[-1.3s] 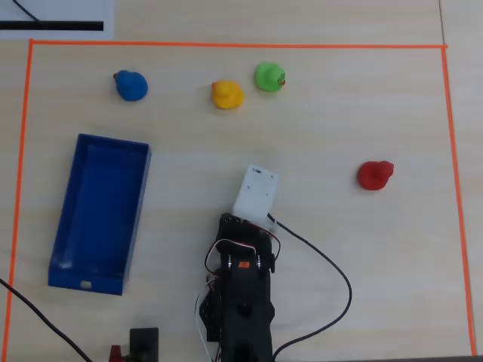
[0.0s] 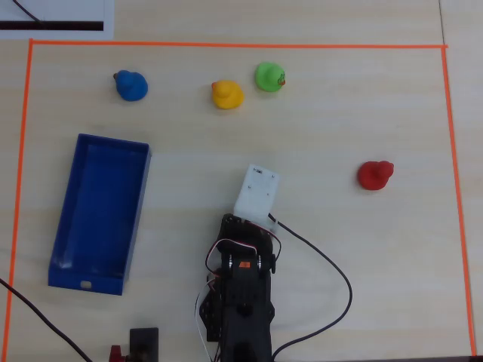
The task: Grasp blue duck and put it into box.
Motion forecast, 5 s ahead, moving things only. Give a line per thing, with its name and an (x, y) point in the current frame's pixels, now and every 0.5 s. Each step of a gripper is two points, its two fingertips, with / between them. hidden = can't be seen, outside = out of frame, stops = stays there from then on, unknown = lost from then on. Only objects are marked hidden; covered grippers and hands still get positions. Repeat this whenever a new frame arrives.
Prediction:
gripper: (243, 222)/(237, 220) (257, 163)/(237, 156) (214, 78)/(188, 82) (155, 77)/(130, 85) (142, 71)/(118, 79) (136, 66)/(112, 72) (131, 69)/(107, 74) (132, 72)/(109, 77) (131, 74)/(124, 75) (130, 102)/(124, 101) (128, 195)/(122, 194)

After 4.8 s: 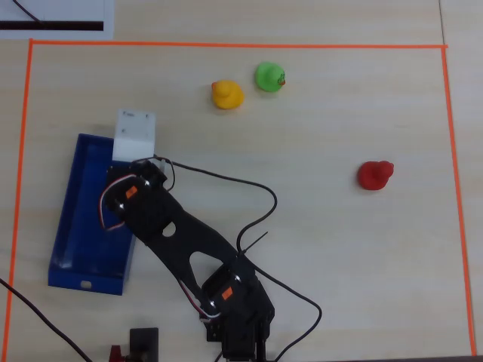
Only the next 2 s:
gripper: (131, 187)/(125, 186) (114, 194)/(108, 192) (110, 203)/(76, 198) (179, 134)/(178, 134) (254, 170)/(254, 170)

